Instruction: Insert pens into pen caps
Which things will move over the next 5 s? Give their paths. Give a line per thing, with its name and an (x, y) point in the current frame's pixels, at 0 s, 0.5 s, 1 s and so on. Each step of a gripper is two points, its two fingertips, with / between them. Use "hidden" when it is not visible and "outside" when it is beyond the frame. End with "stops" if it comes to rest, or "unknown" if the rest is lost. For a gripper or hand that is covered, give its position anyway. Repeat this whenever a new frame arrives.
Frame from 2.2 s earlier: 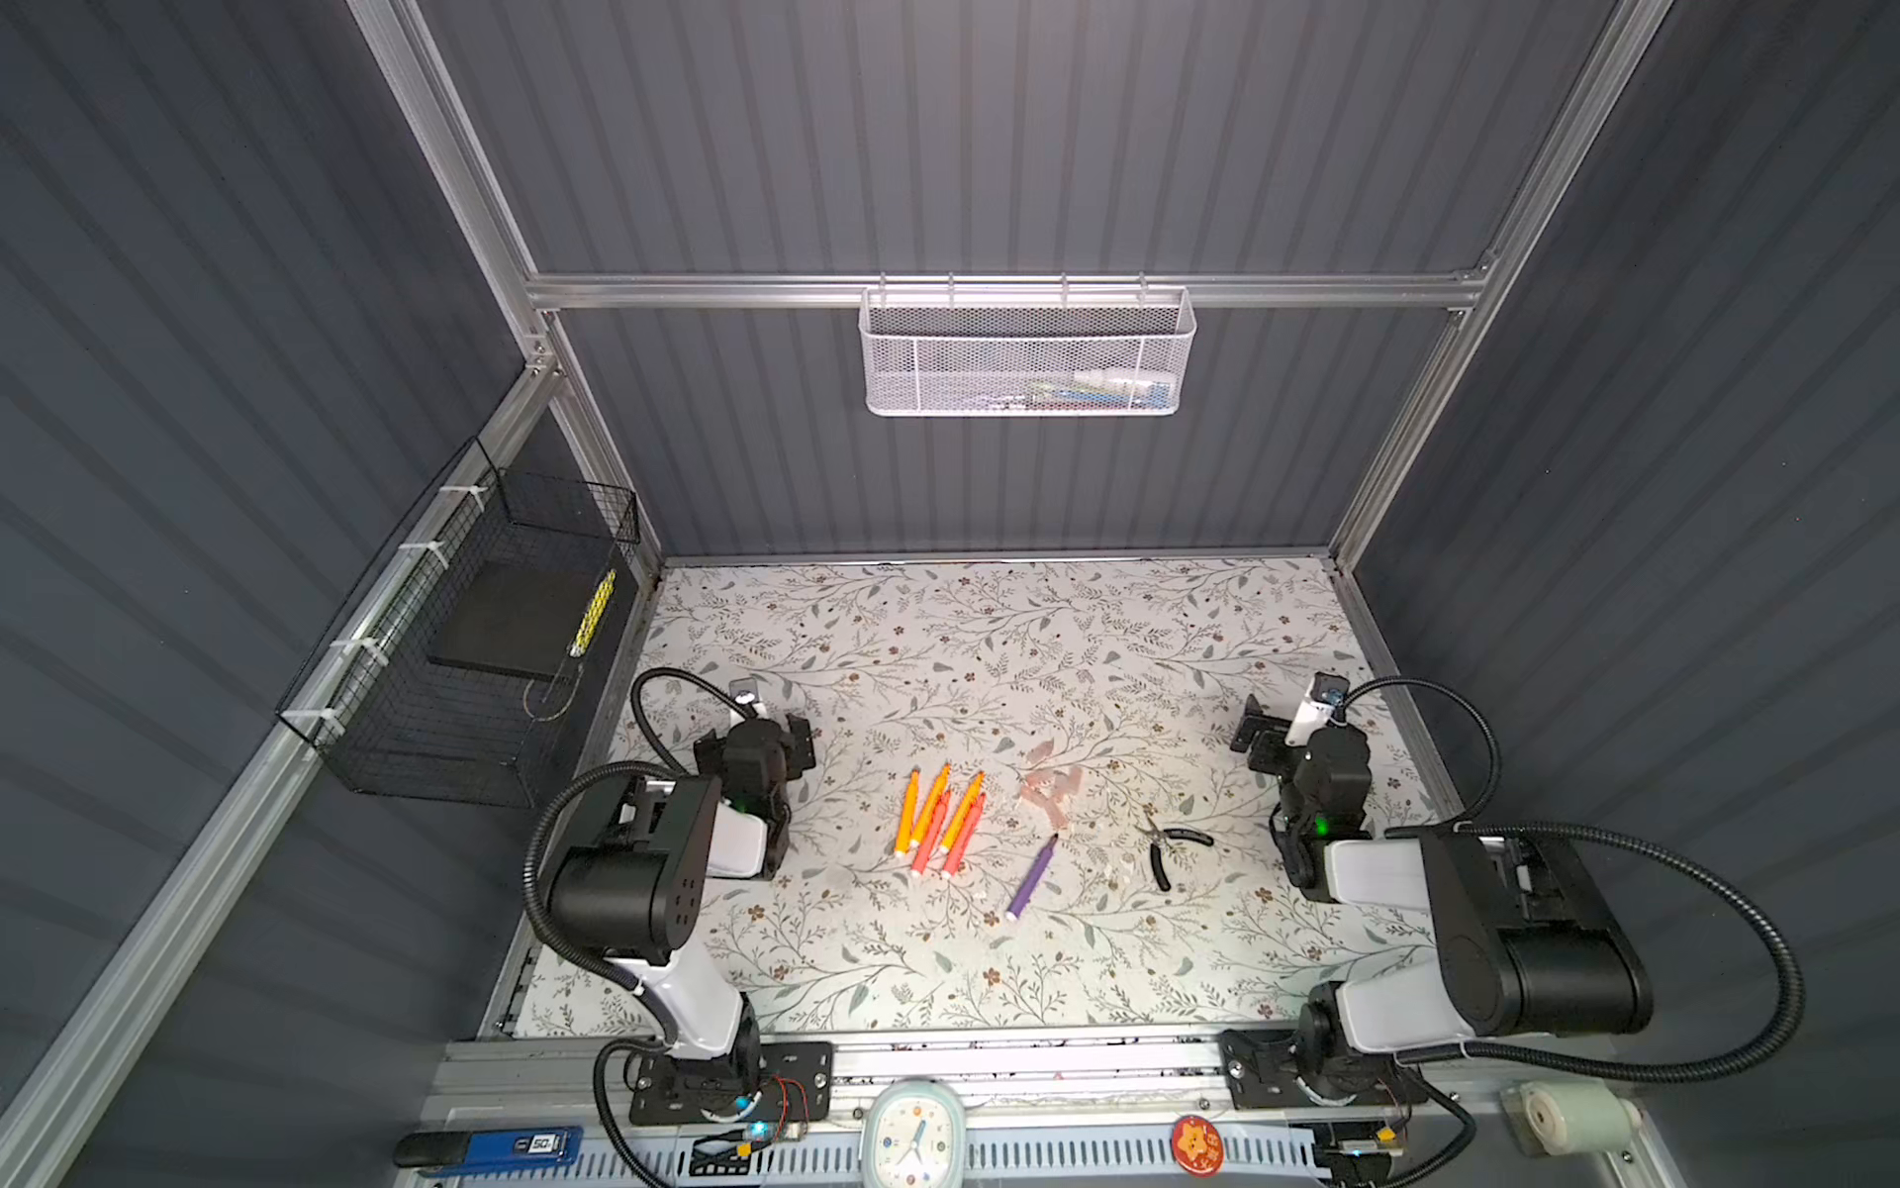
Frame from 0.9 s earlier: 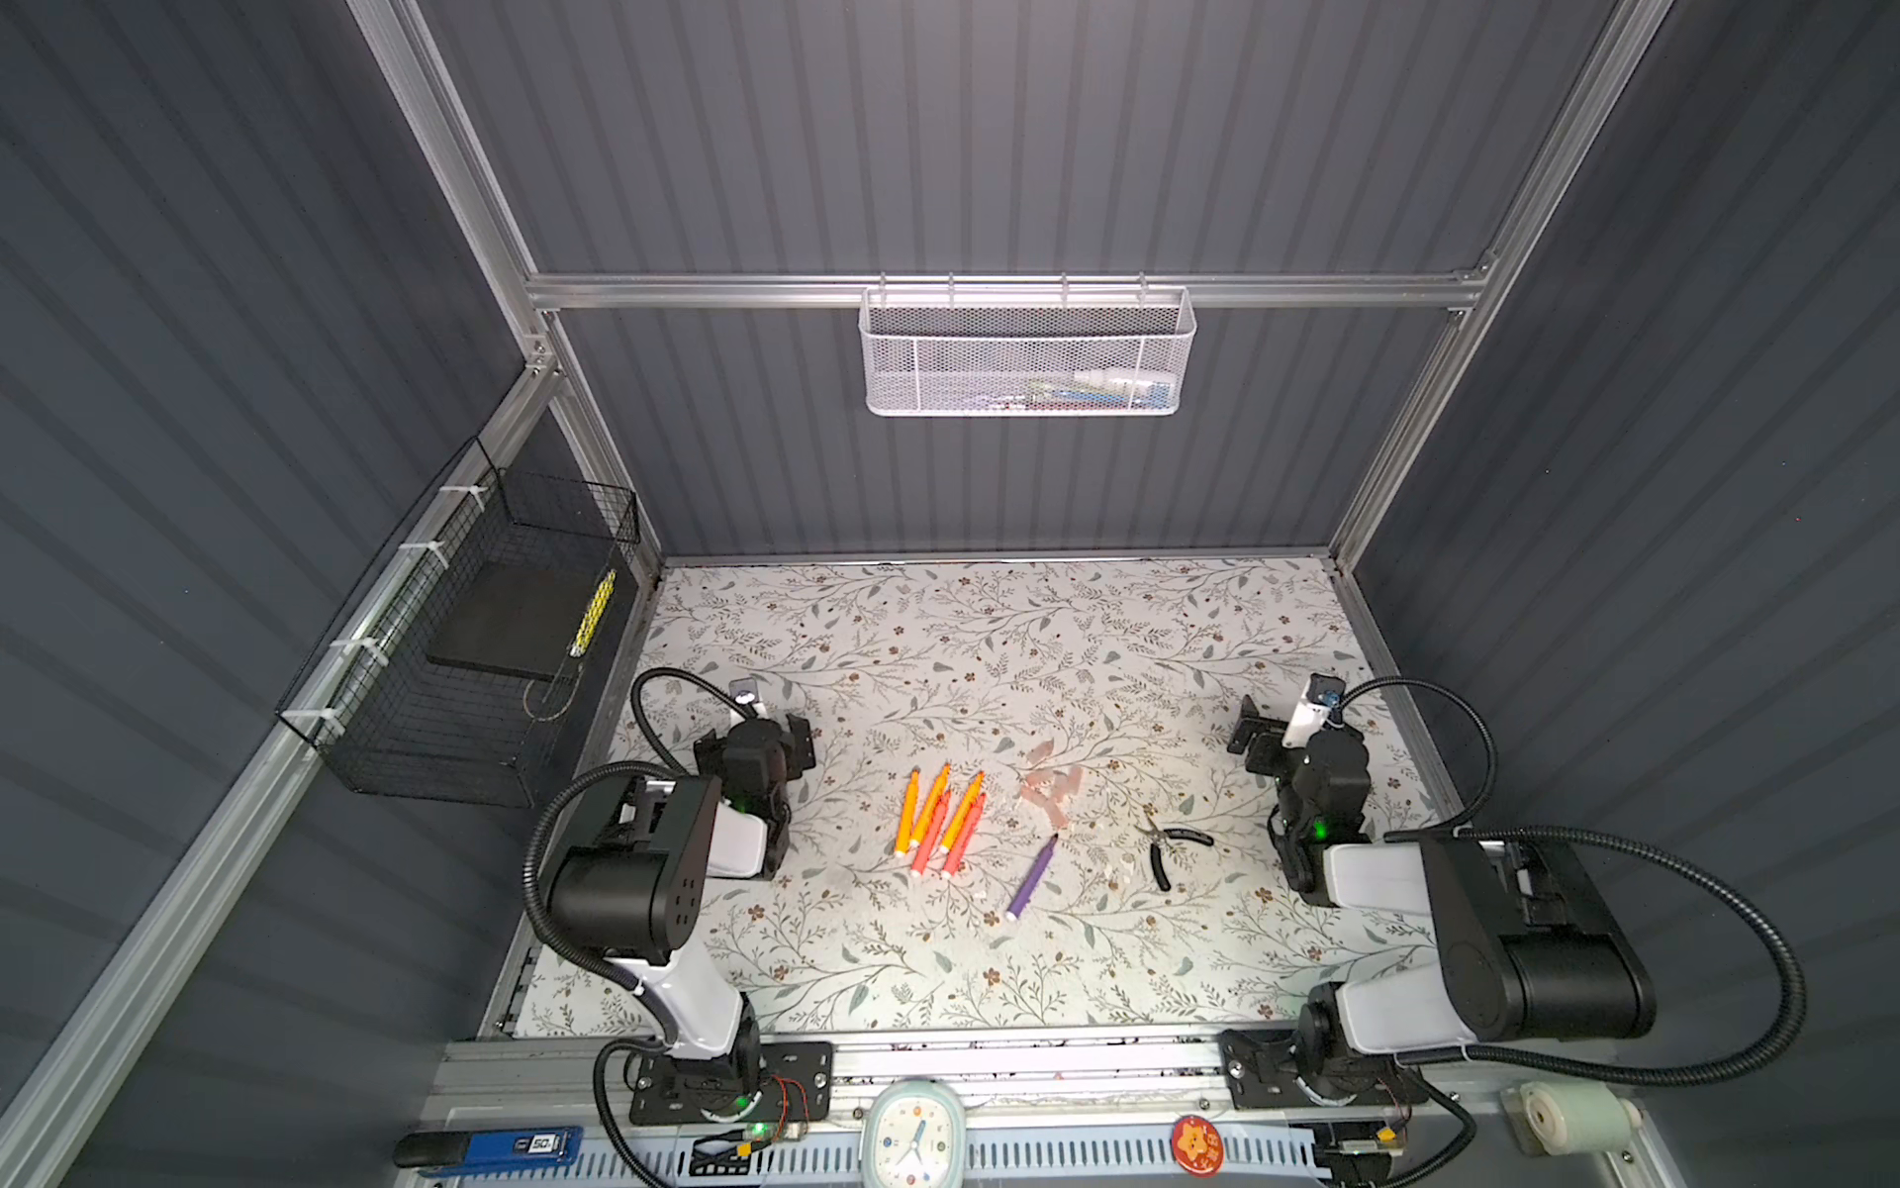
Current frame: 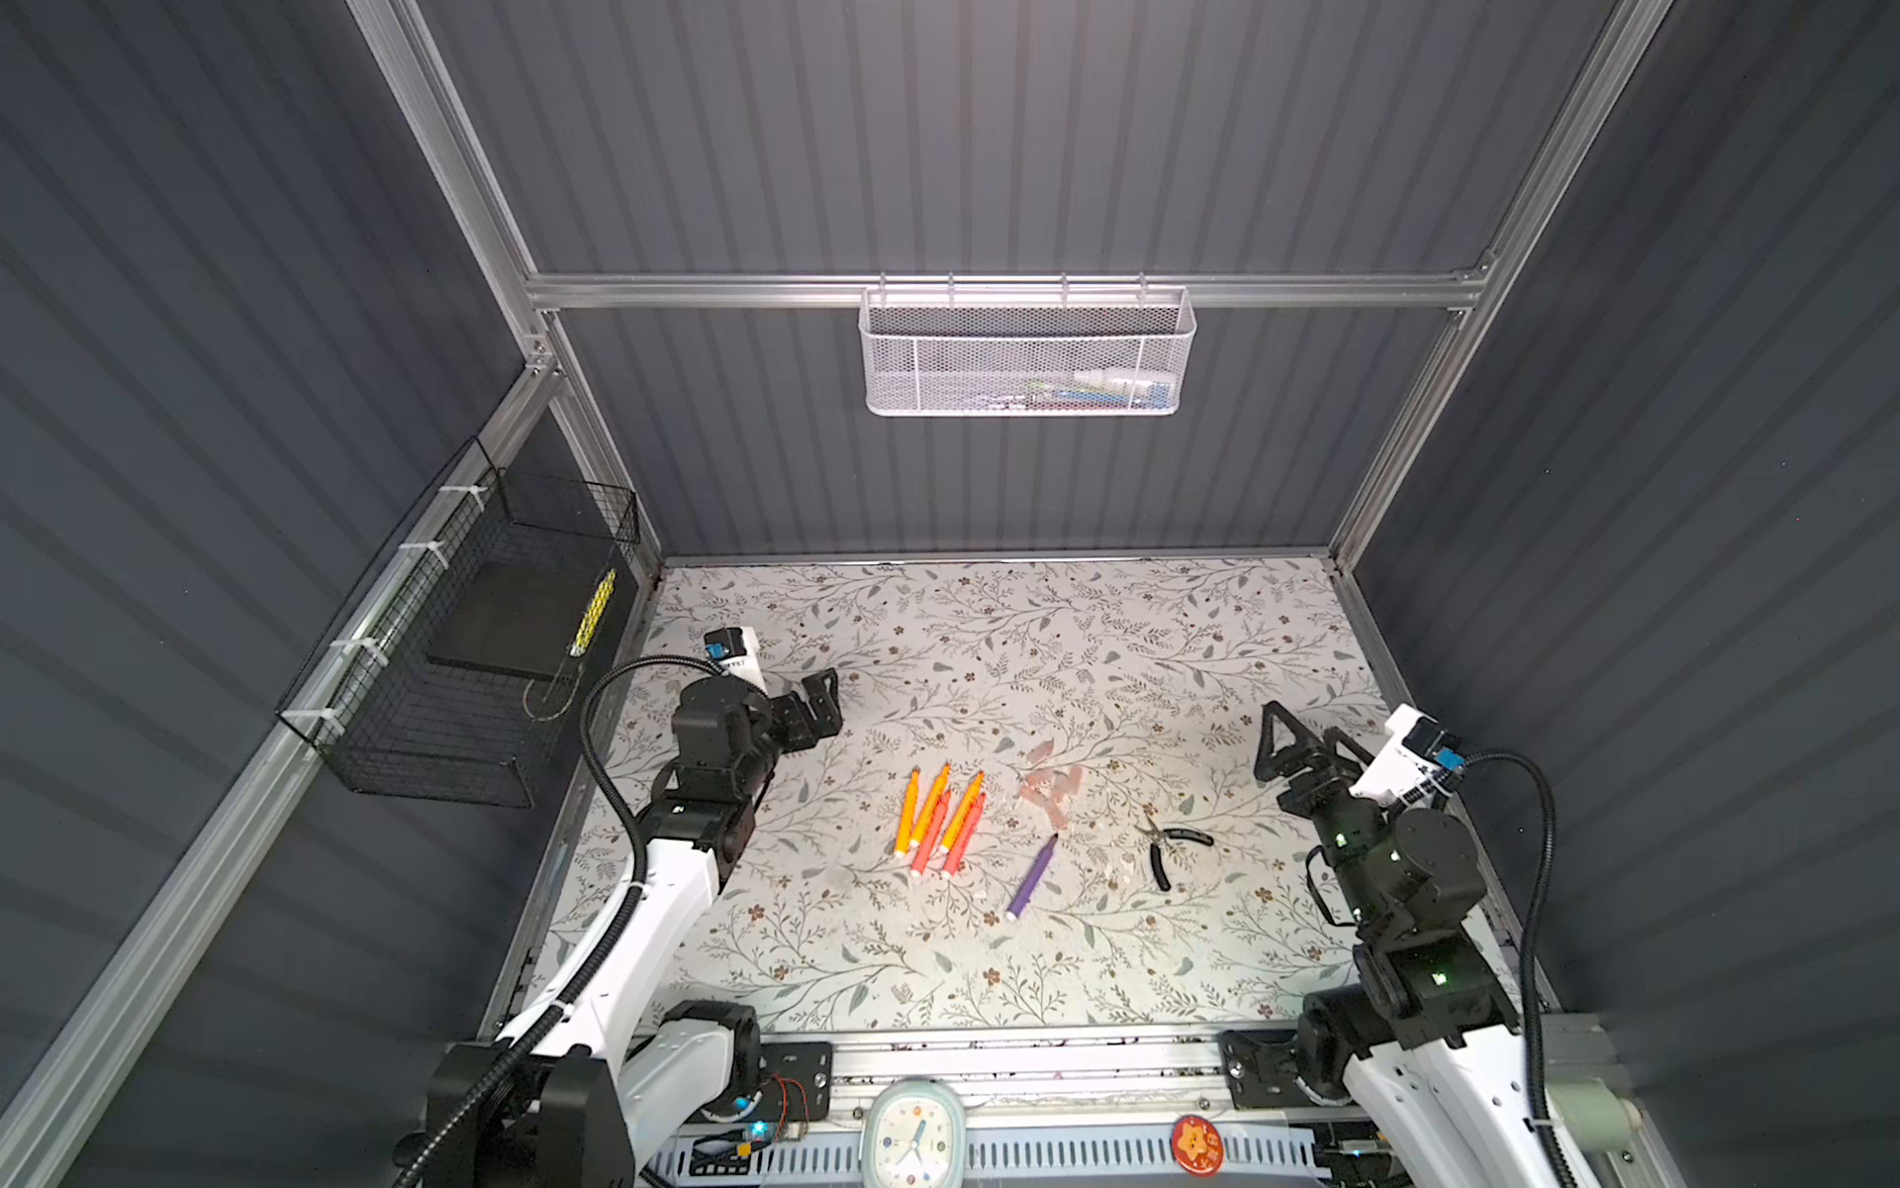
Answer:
purple pen: (1033, 873) (1033, 873) (1033, 873) hidden hidden hidden (1018, 796) (1021, 802) stops
left gripper: (828, 671)/(840, 722) (913, 762)/(931, 797) (998, 852)/(1021, 873) (1017, 869)/(1042, 886) (1019, 868)/(1045, 884) (1021, 867)/(1048, 882) (1010, 825)/(1025, 834) (1012, 818)/(1027, 827) (1019, 823)/(1034, 832) stops
right gripper: (1259, 772)/(1271, 704) (1198, 788)/(1200, 732) (1137, 805)/(1130, 761) (1129, 810)/(1121, 767) (1135, 812)/(1128, 768) (1140, 814)/(1134, 769) (1124, 843)/(1103, 784) (1092, 851)/(1069, 790) (1063, 848)/(1040, 791) (1054, 831)/(1033, 781) (1051, 827)/(1031, 781)

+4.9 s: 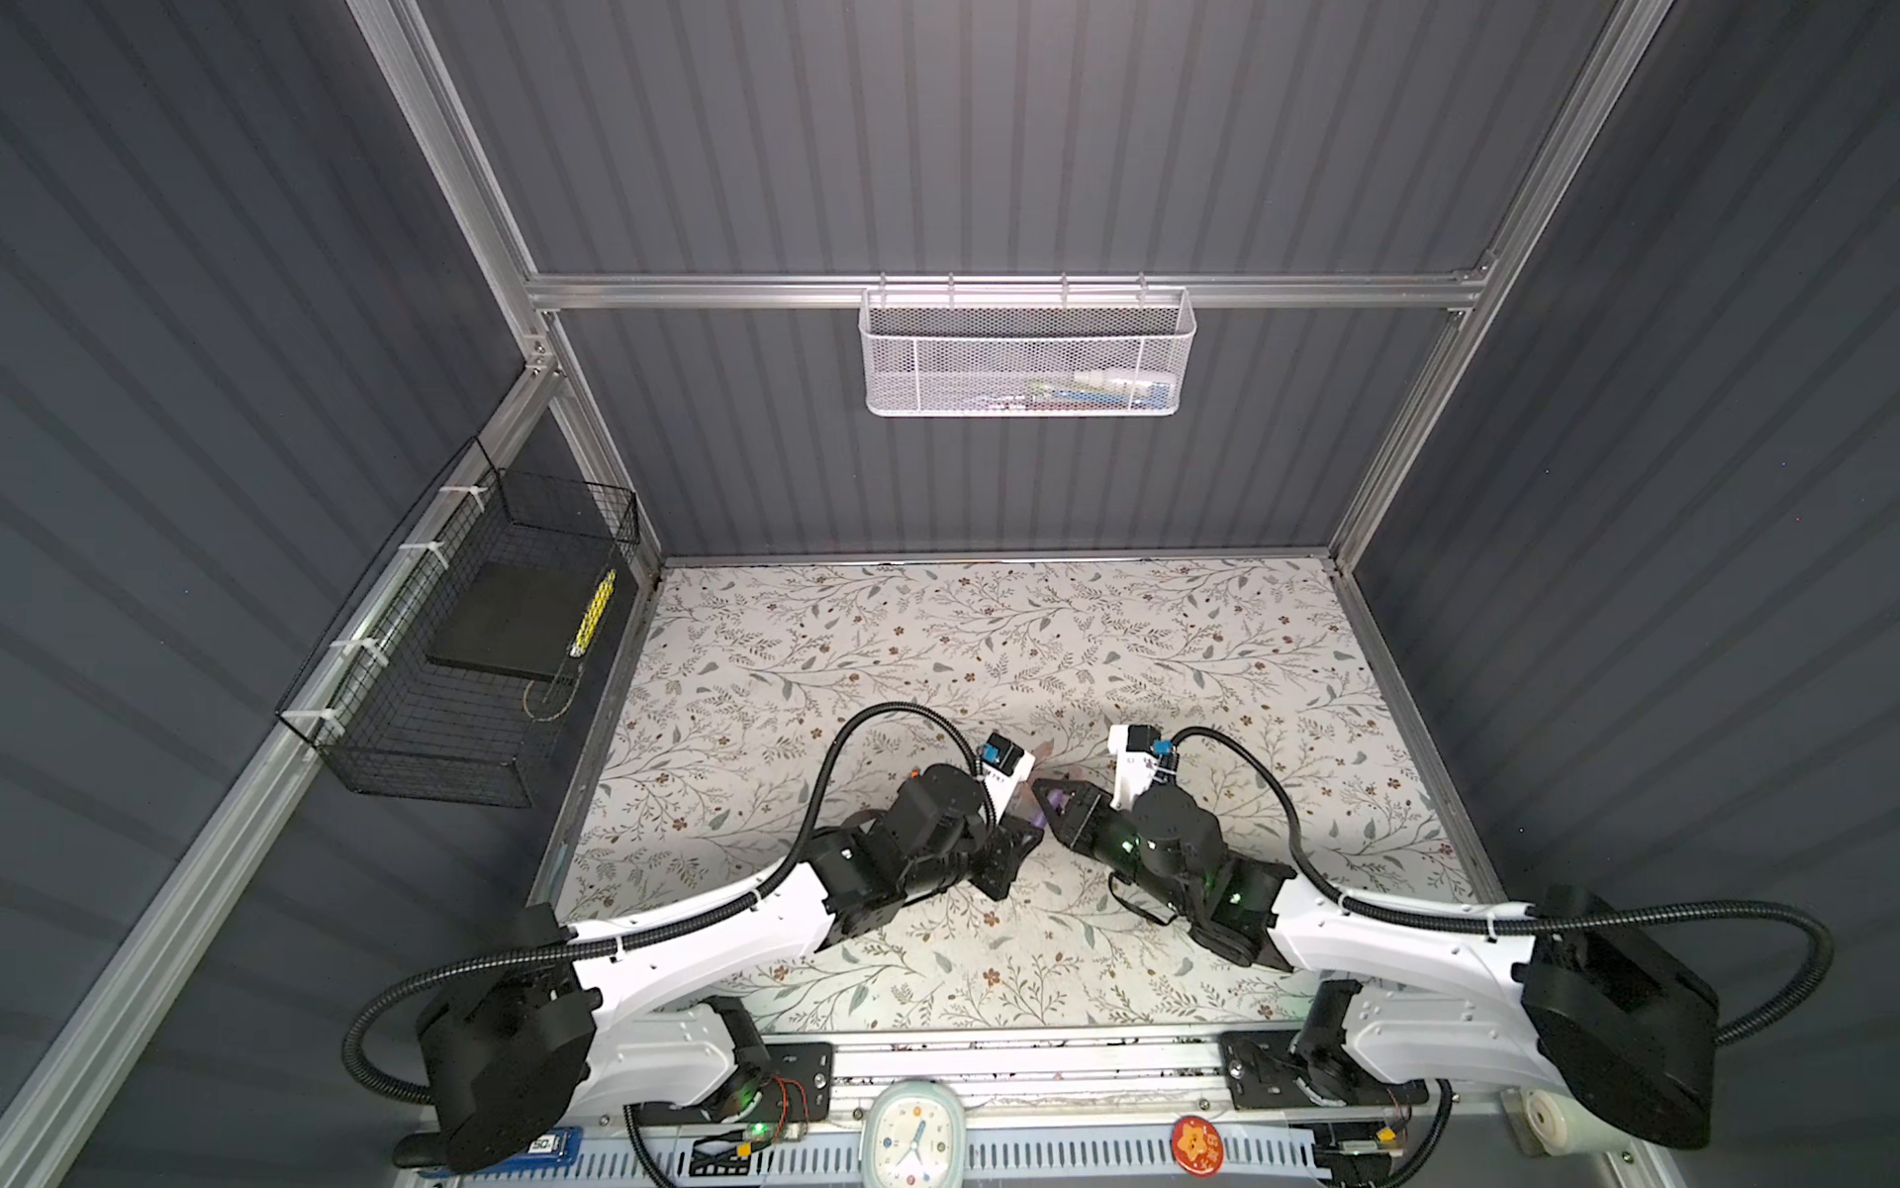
purple pen: (1030, 811) (1030, 811) (1023, 810) (1017, 808) (1009, 807) (979, 803) (902, 793) stops
left gripper: (1027, 823)/(1042, 832) (1029, 827)/(1044, 836) (1019, 828)/(1033, 837) (1011, 826)/(1026, 835) (1003, 826)/(1018, 835) (974, 823)/(989, 831) (899, 811)/(917, 814) stops
right gripper: (1054, 829)/(1033, 781) (1041, 822)/(1026, 782) (1030, 819)/(1022, 785) (1024, 817)/(1015, 786) (1021, 818)/(1014, 784) (1032, 820)/(1020, 782) (1098, 808)/(1089, 772) (1072, 815)/(1066, 780) (1045, 823)/(1042, 787) stops

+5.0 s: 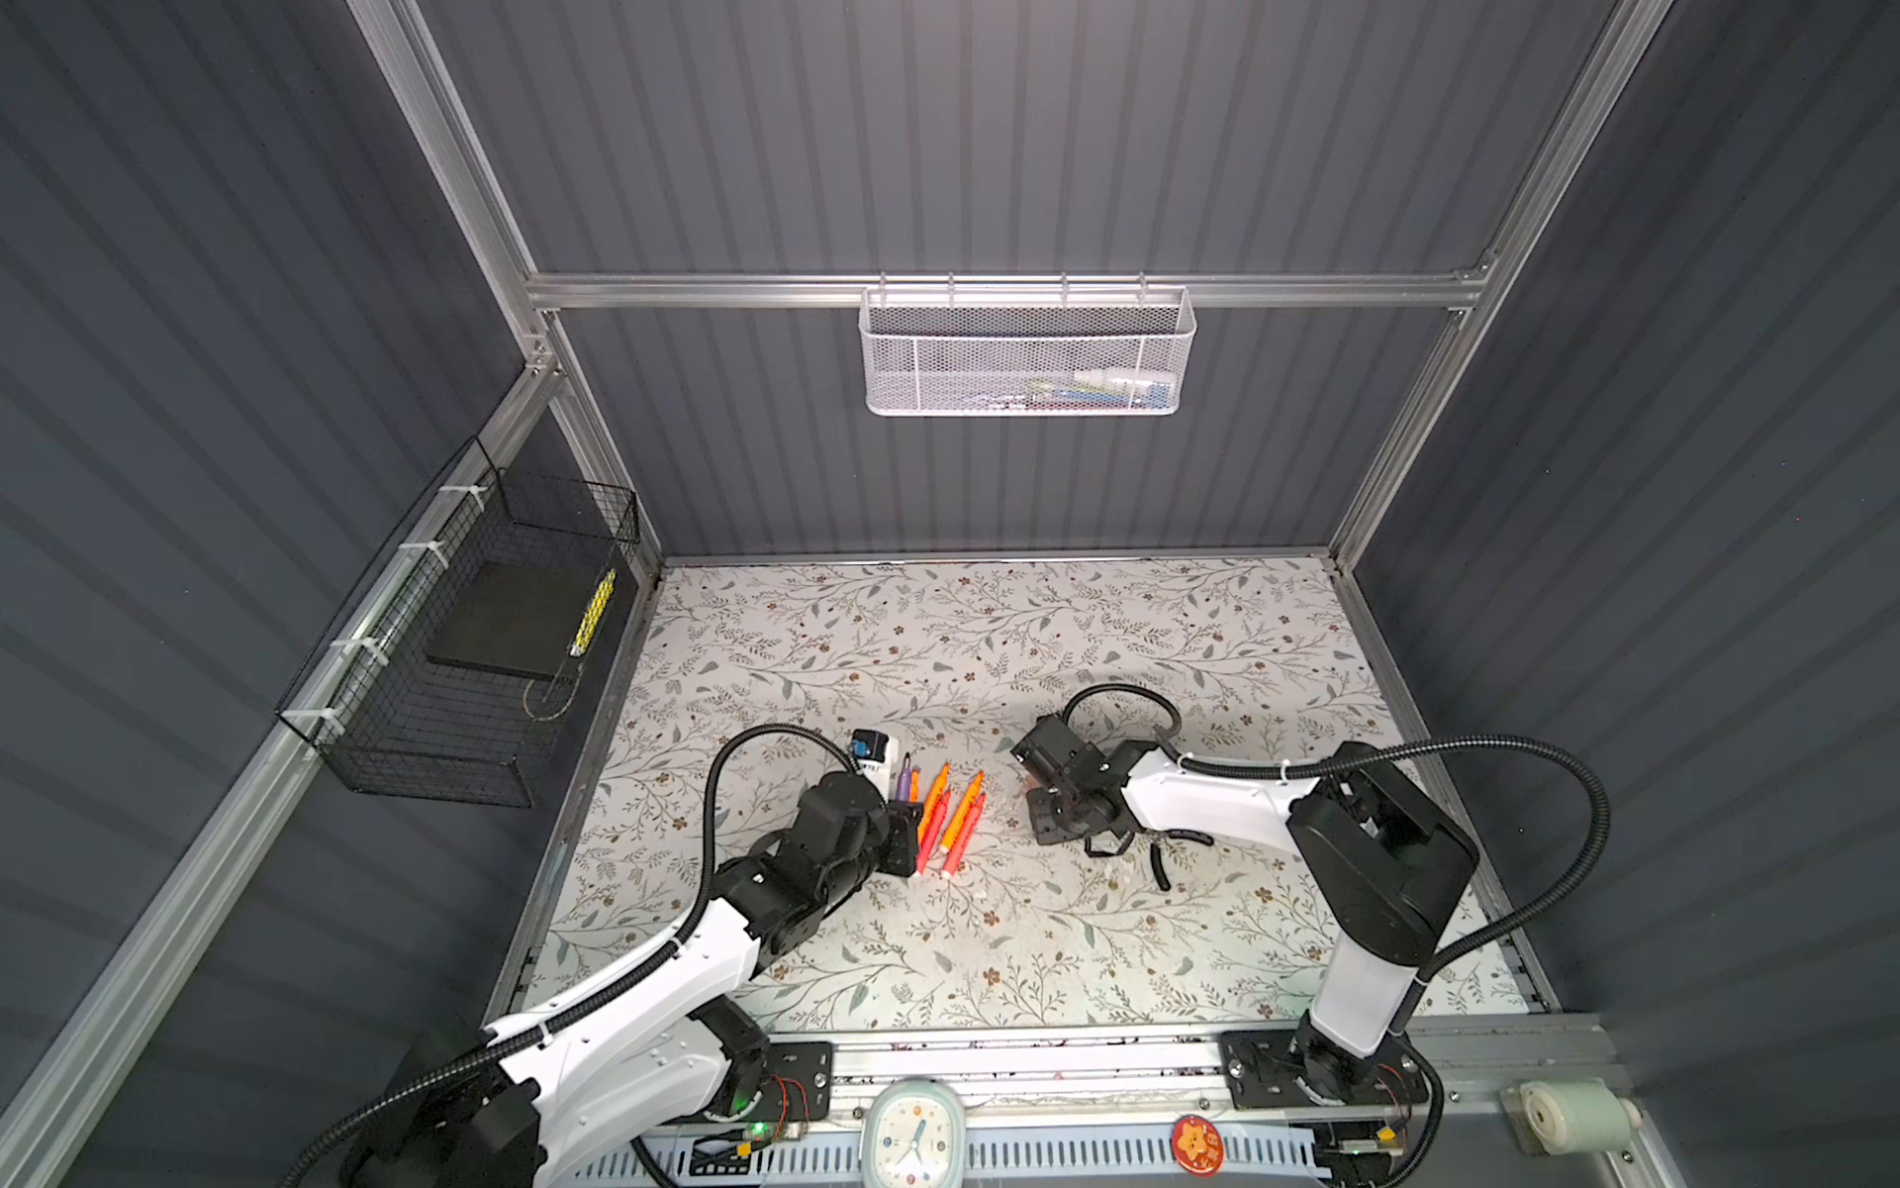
purple pen: (902, 793) (901, 796) (902, 798) (899, 796) (900, 796) (906, 799) (935, 797) (968, 803) (1003, 819) stops
translucent pen cap: hidden hidden hidden hidden hidden hidden hidden (1093, 753) (1053, 749) (1035, 750) (1017, 751)
left gripper: (899, 808)/(917, 811) (899, 810)/(917, 813) (901, 814)/(919, 817) (897, 813)/(914, 816) (899, 811)/(916, 814) (908, 811)/(926, 817) (945, 811)/(960, 820) (981, 818)/(994, 827) (1012, 834)/(1027, 843) stops
right gripper: (1042, 829)/(1033, 796) (1046, 830)/(1039, 800) (1047, 827)/(1041, 802) (1045, 822)/(1039, 805) (1046, 819)/(1040, 807) (1048, 817)/(1042, 805) (1091, 796)/(1090, 782) (1090, 759)/(1096, 747) (1053, 752)/(1059, 740) (1035, 753)/(1040, 741) (1017, 754)/(1021, 742)

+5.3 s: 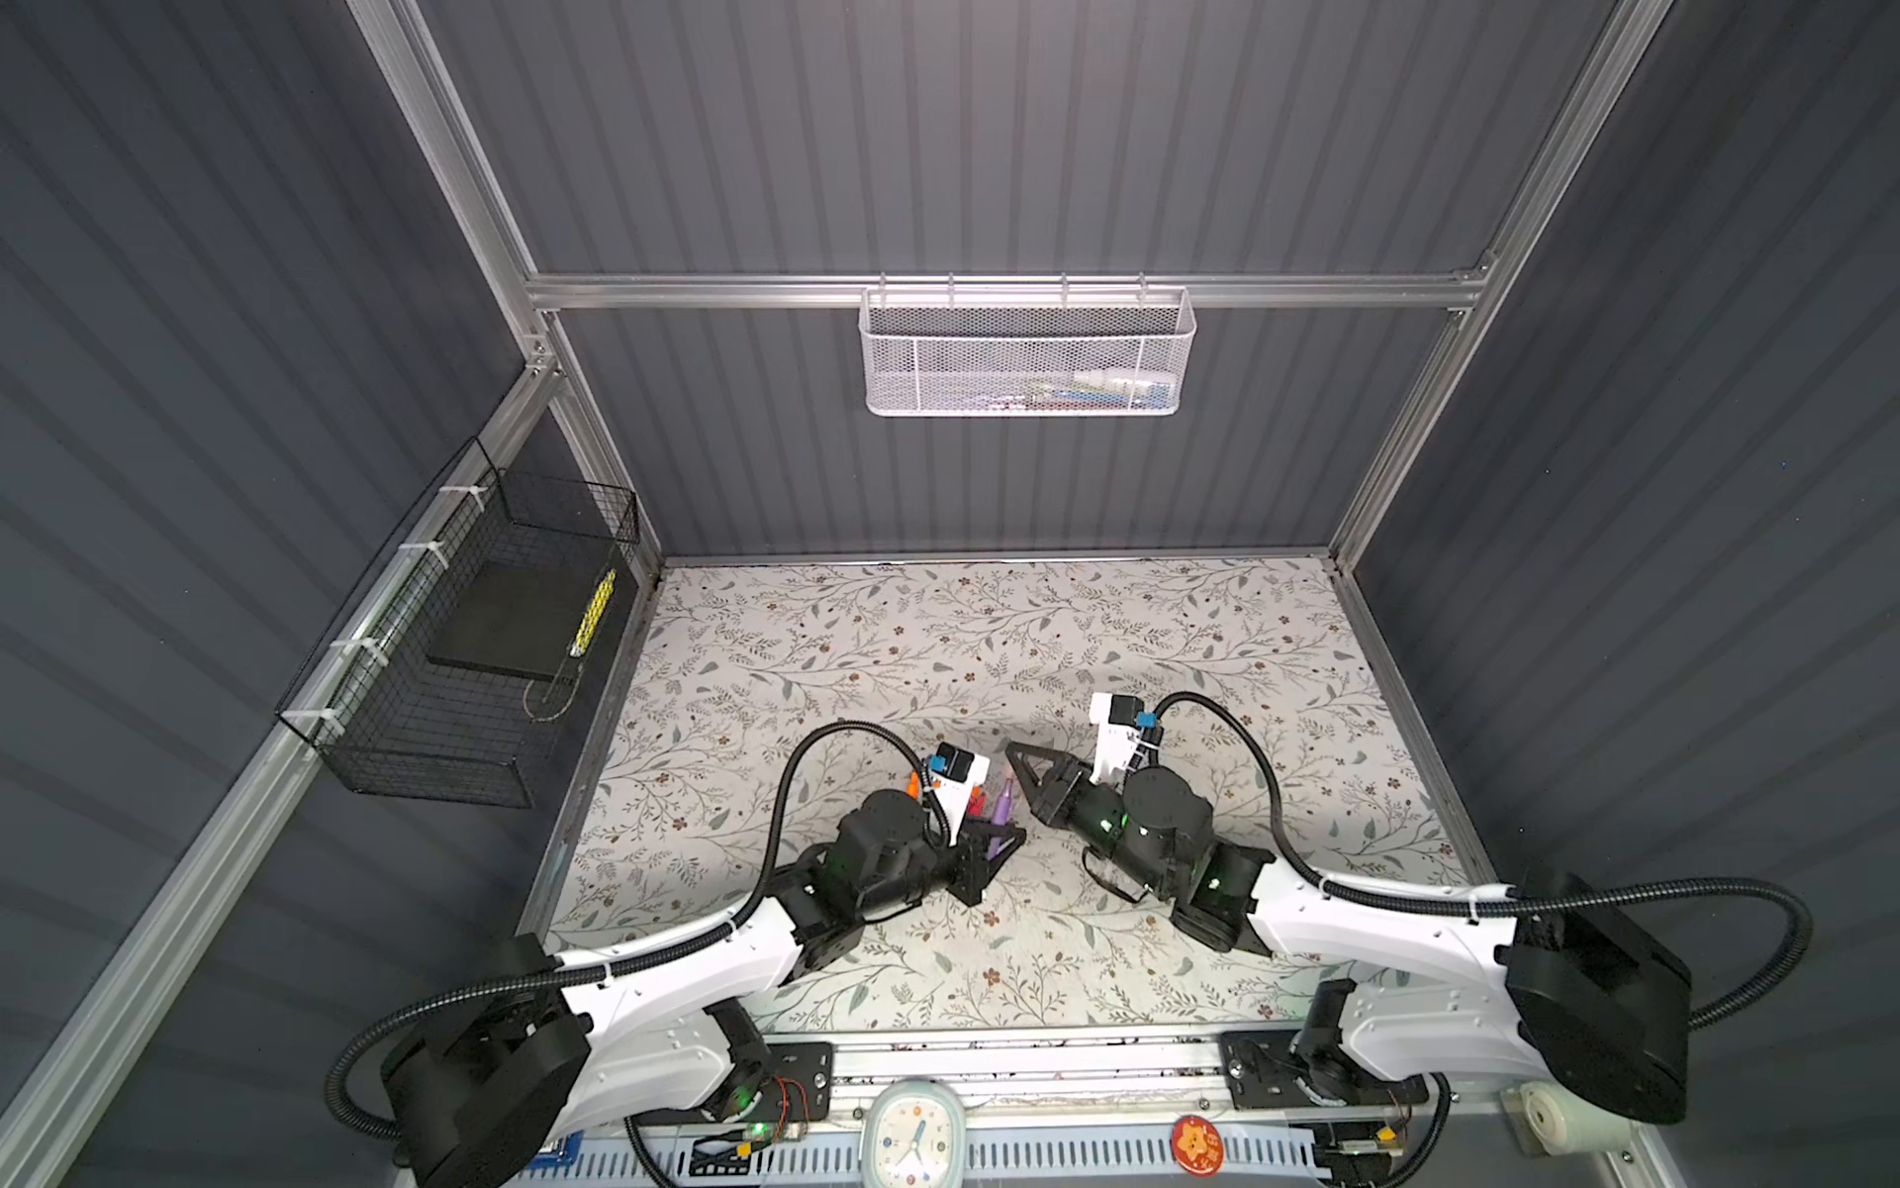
purple pen: (1001, 814) (998, 814) (996, 821) (974, 794) (983, 808) (983, 808) (983, 807) (983, 805) (977, 787) (968, 778) (966, 774)
translucent pen cap: (1006, 751) (1002, 765) (1012, 777) (1045, 765) (1005, 752) (989, 755) (980, 758) (980, 760) (986, 742) stops
left gripper: (1012, 826)/(1027, 835) (1010, 826)/(1025, 835) (1013, 830)/(1025, 841) (986, 803)/(998, 815) (992, 814)/(1003, 826) (992, 814)/(1003, 826) (992, 814)/(1003, 826) (992, 814)/(1003, 826) (983, 796)/(994, 808) stops
right gripper: (1006, 754)/(1009, 742) (1002, 768)/(1005, 756) (1009, 780)/(1015, 768) (1042, 768)/(1048, 756) (1002, 752)/(1008, 743) (986, 757)/(990, 746) (978, 761)/(981, 749) (980, 763)/(983, 751) (986, 745)/(986, 731) stops

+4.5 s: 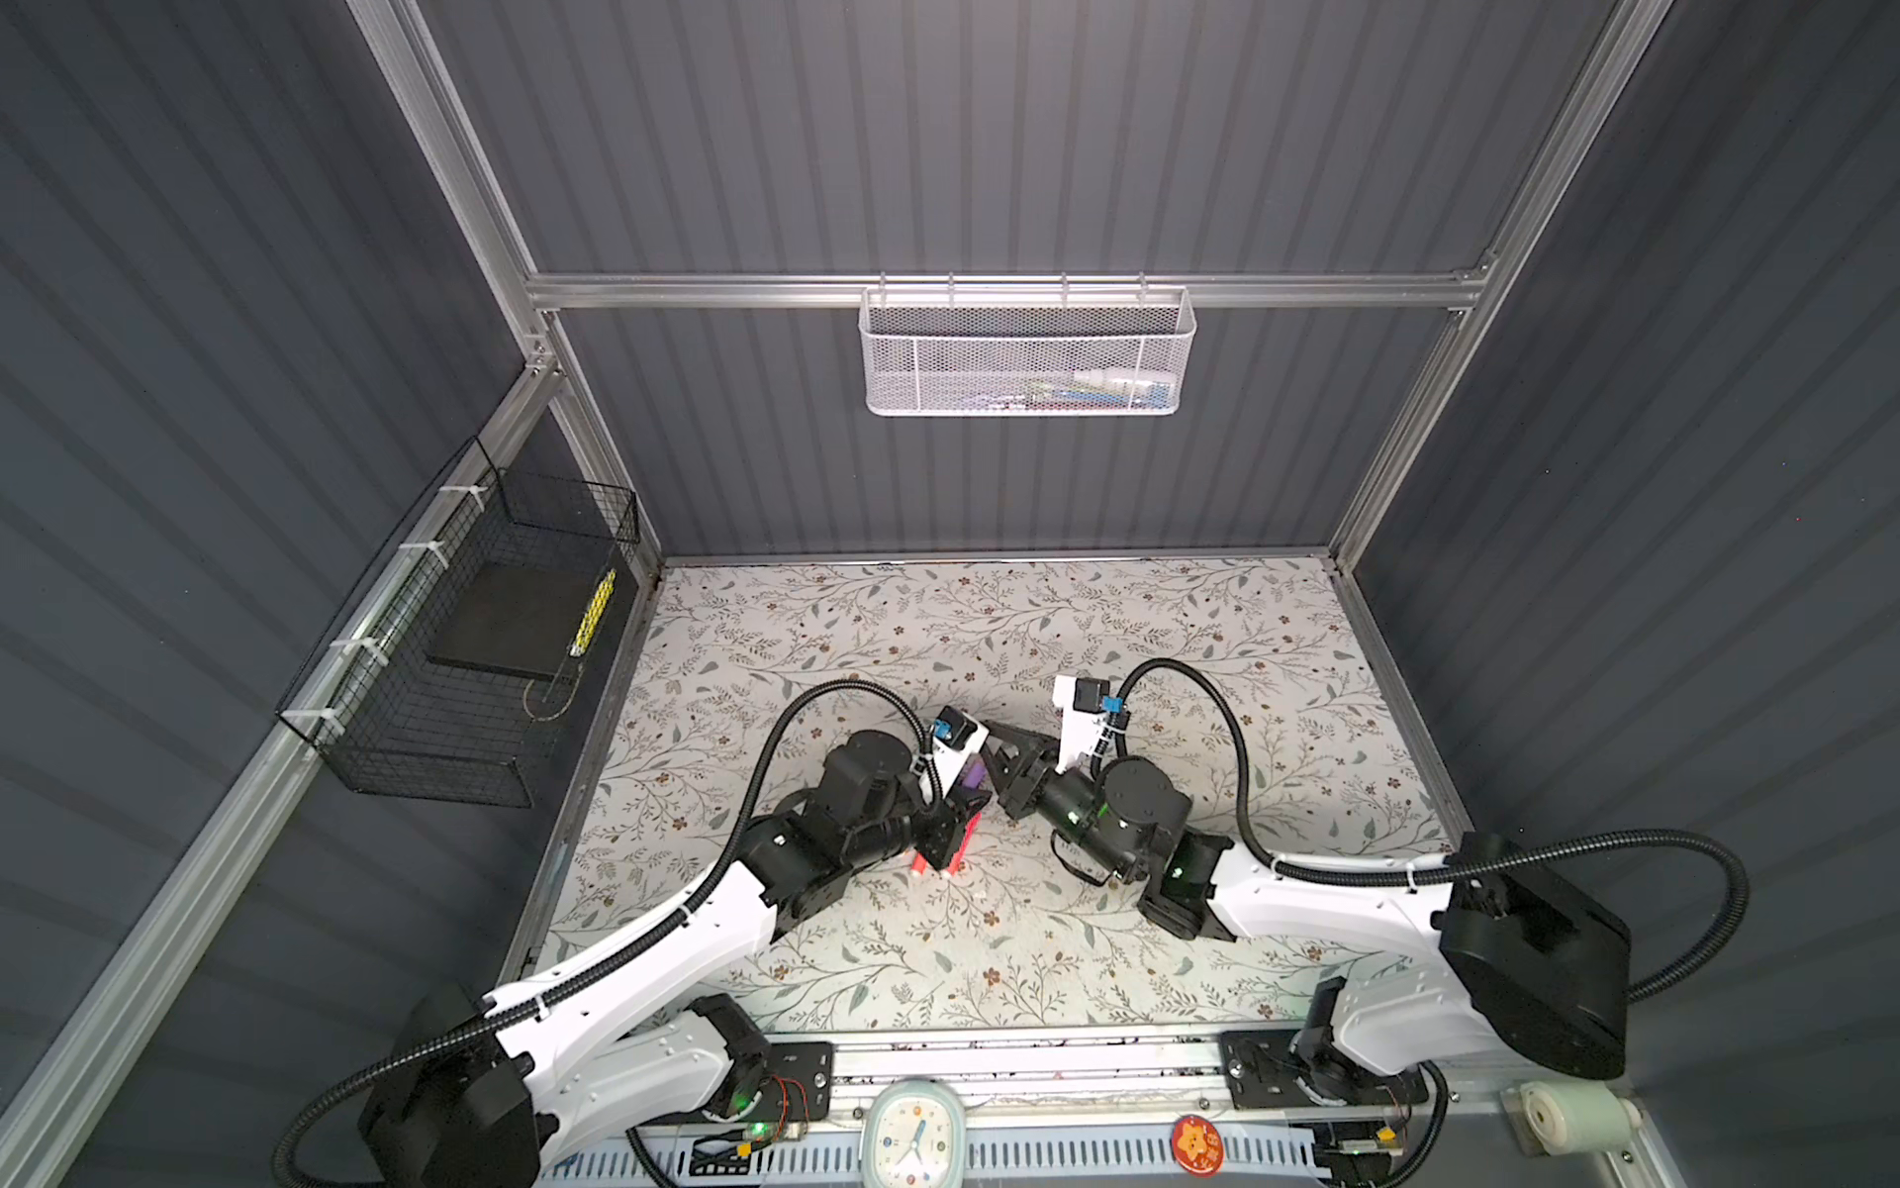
translucent pen cap: (983, 740) (981, 740) (967, 734) hidden hidden hidden hidden hidden (855, 710) stops
left gripper: (977, 787)/(989, 799) (977, 783)/(989, 795) (970, 763)/(982, 775) (892, 751)/(906, 762) (834, 762)/(851, 767) (839, 762)/(857, 764) (857, 750)/(875, 751) (855, 754)/(882, 754) (887, 780)/(911, 788) (910, 798)/(936, 810) (926, 812)/(958, 824)
right gripper: (983, 748)/(986, 722) (978, 748)/(984, 722) (989, 807)/(974, 757) (1038, 852)/(1011, 785) (1071, 854)/(1046, 785) (1076, 851)/(1052, 783) (1077, 850)/(1053, 782) (1081, 846)/(1057, 778) (1091, 840)/(1072, 772) stops

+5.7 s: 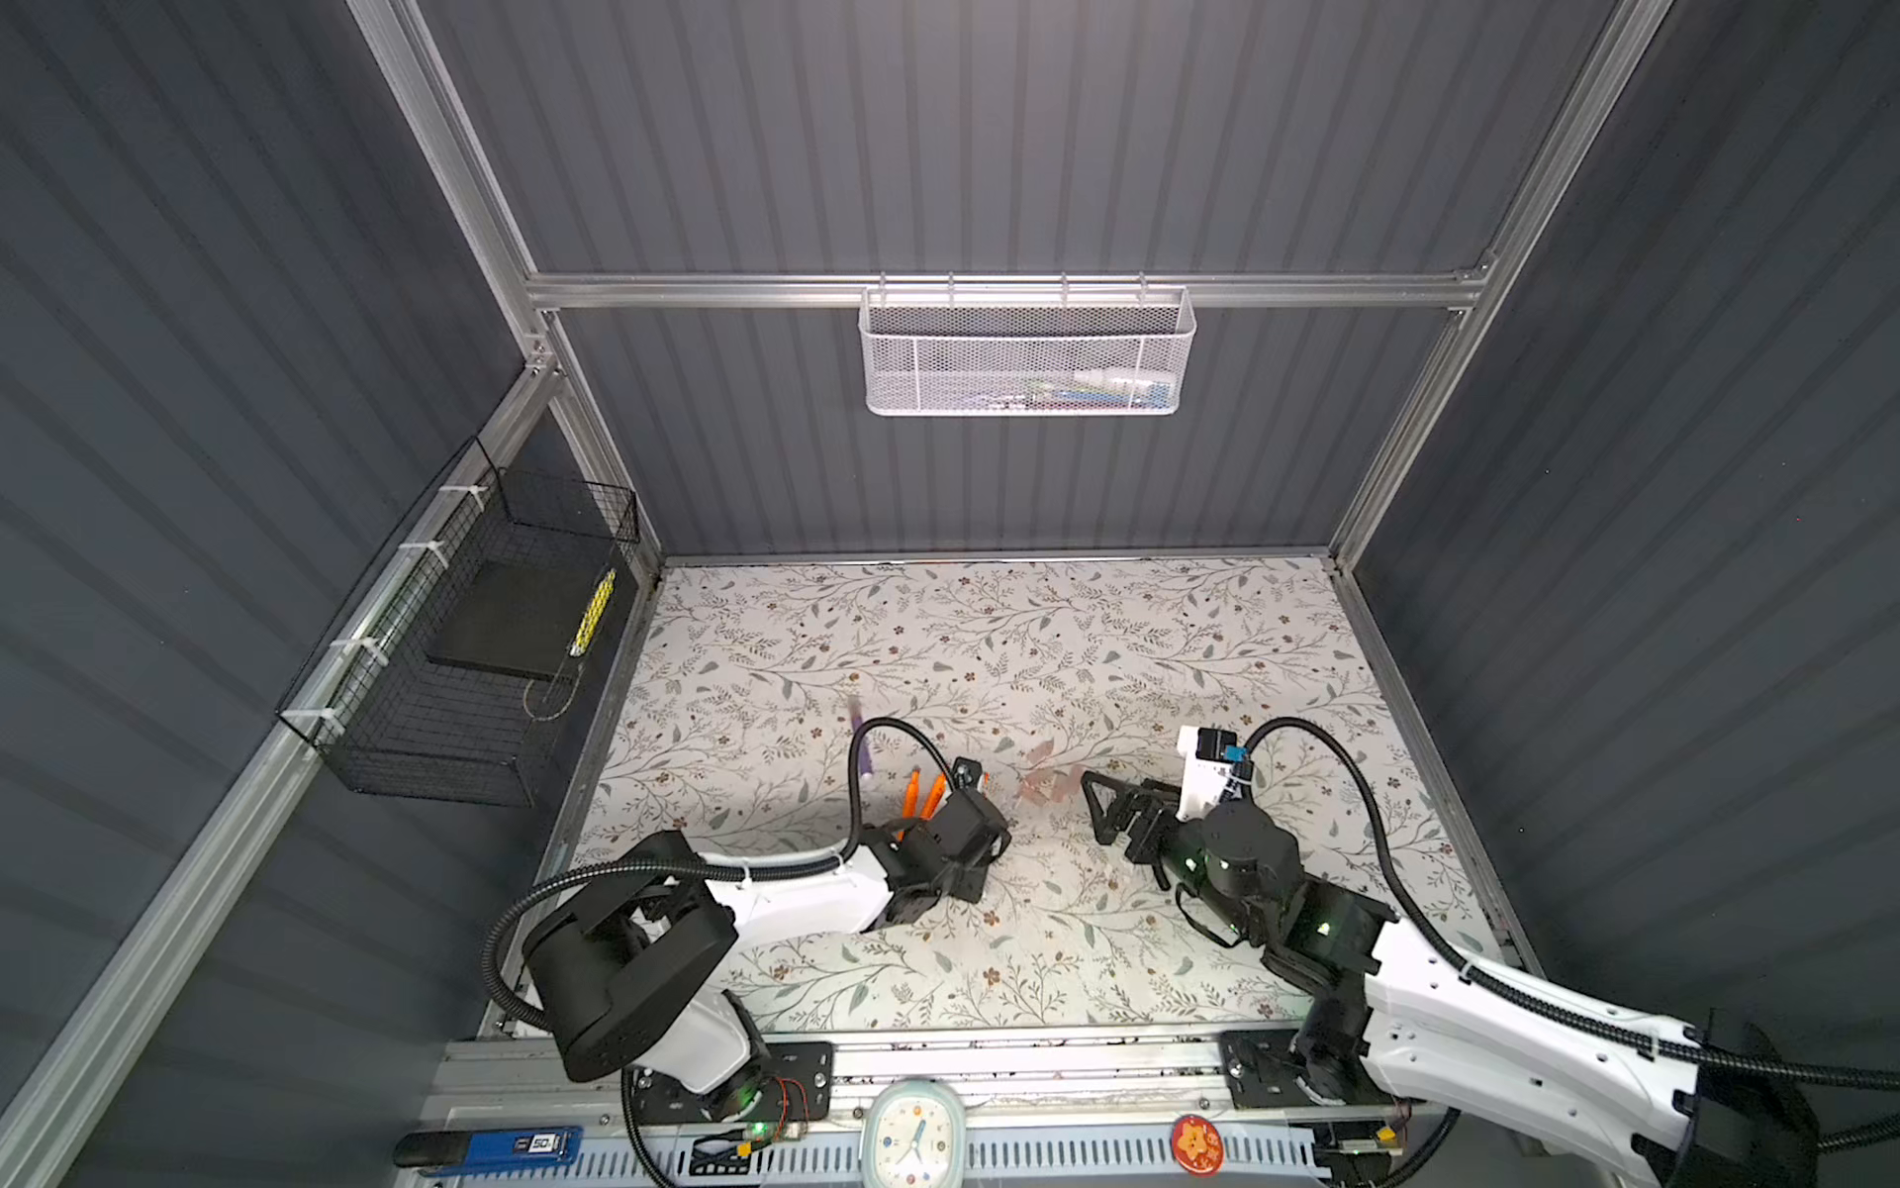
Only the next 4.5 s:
left gripper: (950, 832)/(989, 843) (953, 832)/(986, 843) (962, 832)/(980, 841) (977, 823)/(994, 832) (986, 819)/(1002, 828) stops
right gripper: (1101, 841)/(1084, 772) (1104, 843)/(1087, 772) (1104, 843)/(1087, 775) (1098, 855)/(1081, 787) (1078, 846)/(1056, 781) (1057, 838)/(1031, 775) (1036, 829)/(1006, 769) (1036, 823)/(1009, 765) stops

